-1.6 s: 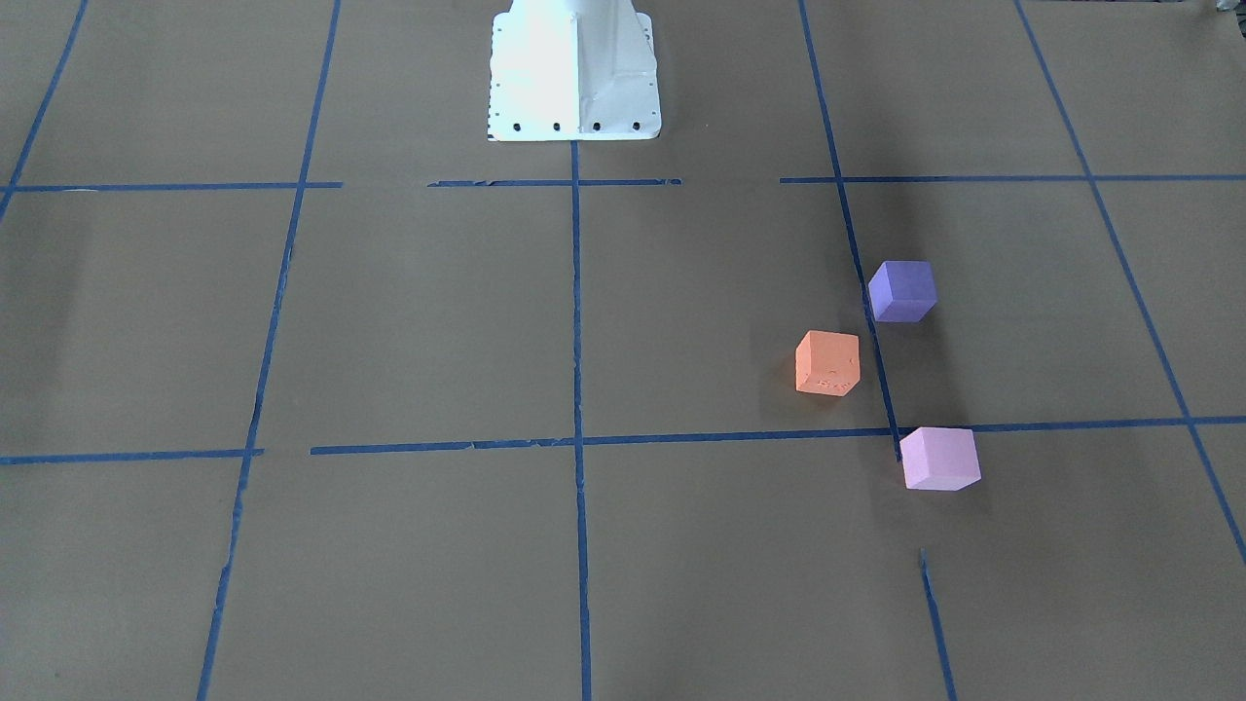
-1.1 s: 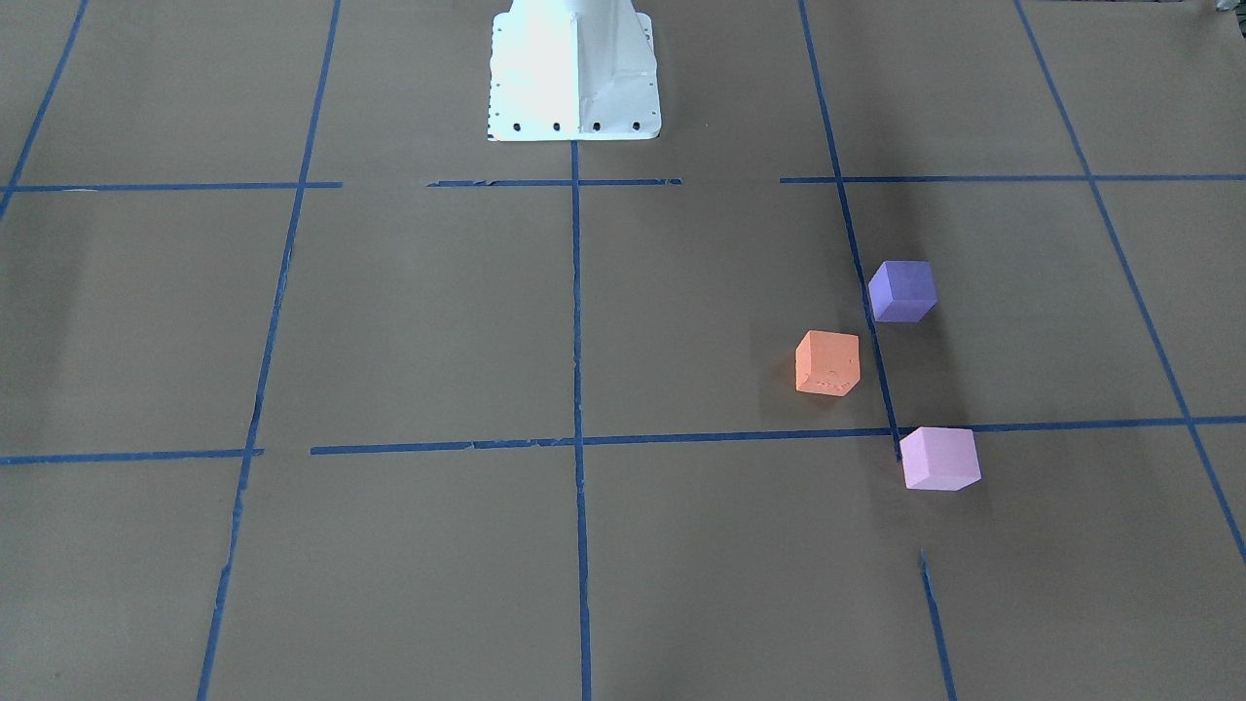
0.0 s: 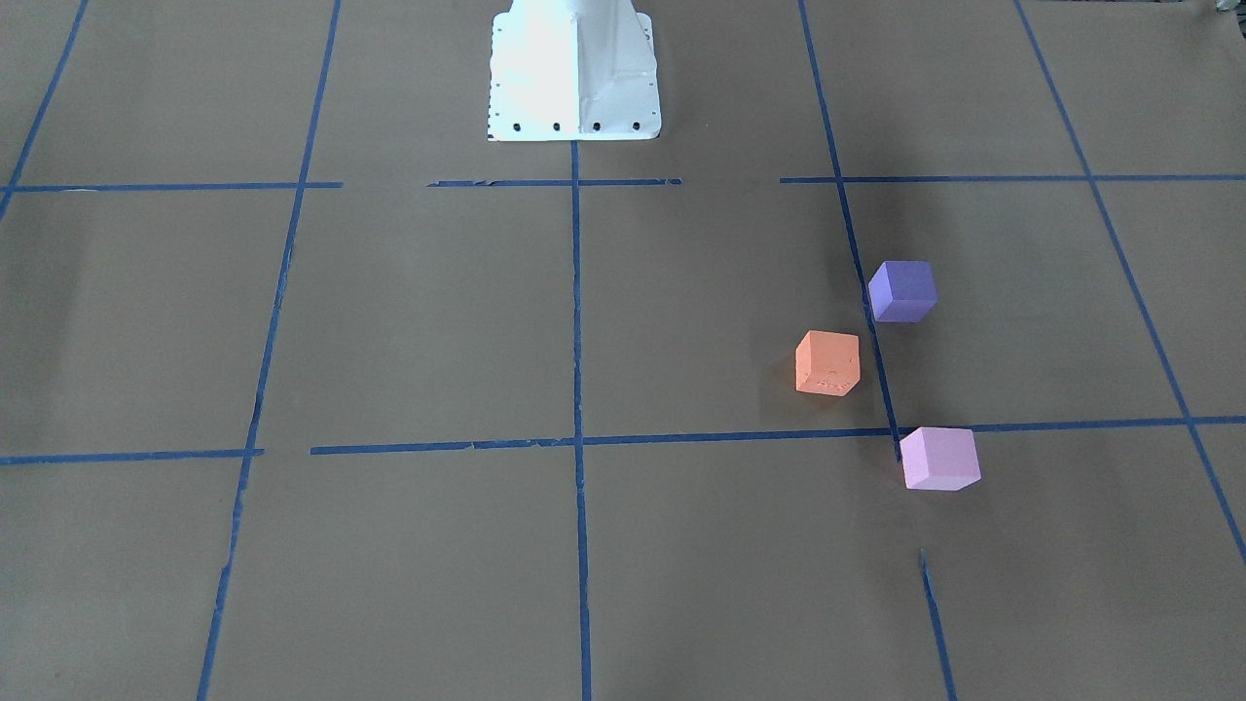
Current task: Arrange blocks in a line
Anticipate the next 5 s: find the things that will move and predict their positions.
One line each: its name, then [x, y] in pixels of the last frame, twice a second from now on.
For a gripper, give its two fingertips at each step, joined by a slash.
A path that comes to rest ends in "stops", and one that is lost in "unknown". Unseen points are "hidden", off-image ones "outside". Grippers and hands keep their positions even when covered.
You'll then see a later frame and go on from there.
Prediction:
orange block: [827, 362] [827, 362] [827, 362] [827, 362] [827, 362] [827, 362] [827, 362] [827, 362] [833, 364] [842, 366] [882, 363]
robot's left gripper: outside outside [1164, 332]/[1081, 321] [958, 366]/[888, 346] [882, 374]/[814, 357] [871, 376]/[804, 368] [860, 371]/[795, 366] [855, 366]/[791, 362] [842, 368]/[797, 365] [863, 365]/[821, 362] [965, 335]/[919, 333]

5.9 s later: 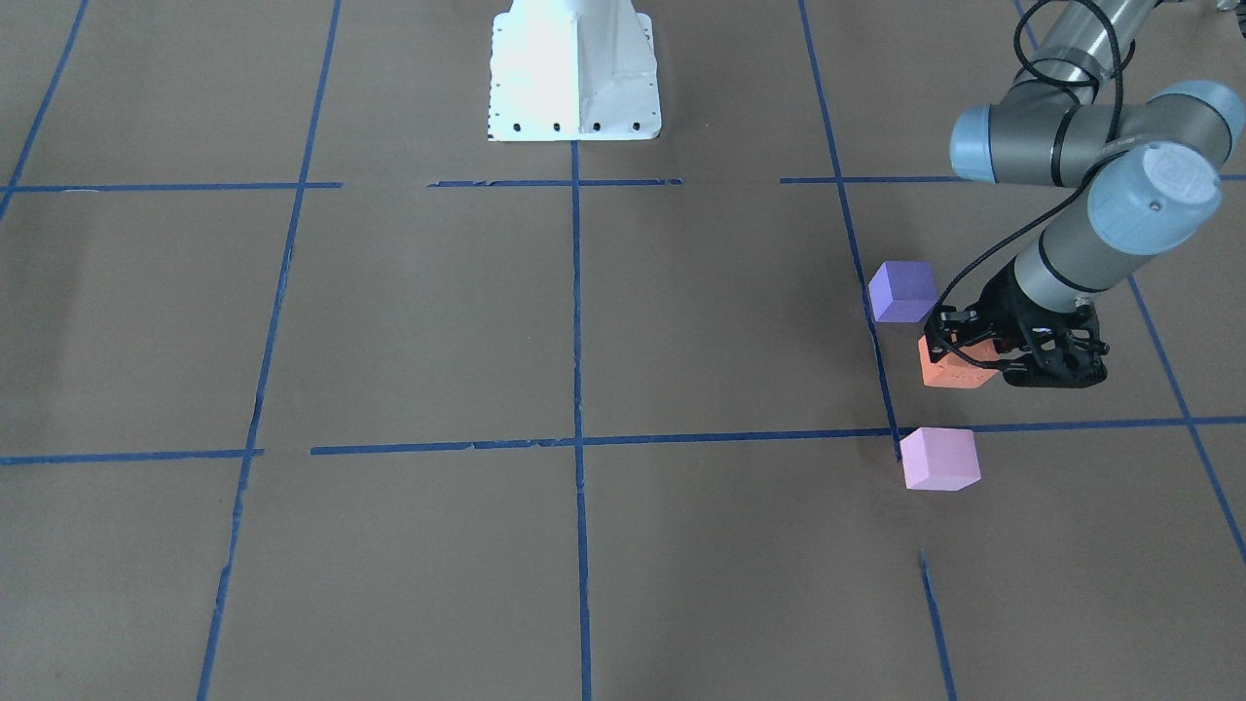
orange block: [956, 358] [948, 365] [940, 371] [935, 374] [933, 374] [929, 372] stops
robot's left gripper: [973, 357]/[931, 356] [969, 372]/[928, 370] [960, 376]/[920, 374] [949, 377]/[911, 375] [948, 377]/[909, 375] [944, 376]/[906, 374] [939, 376]/[901, 374] [941, 375]/[893, 372] [948, 372]/[886, 369] [956, 373]/[892, 370] [976, 361]/[909, 359]

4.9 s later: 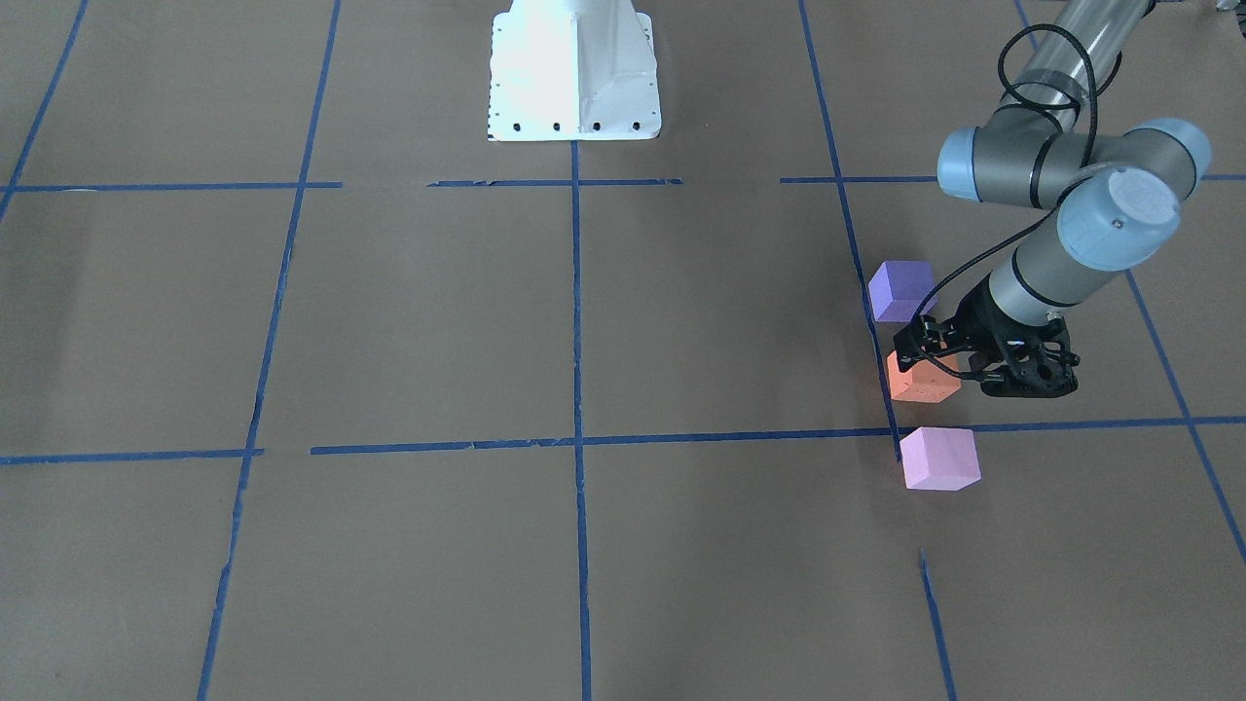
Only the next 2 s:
robot's left gripper: [966, 368]/[900, 366] [1054, 337]/[983, 336] outside/[1177, 303] outside outside

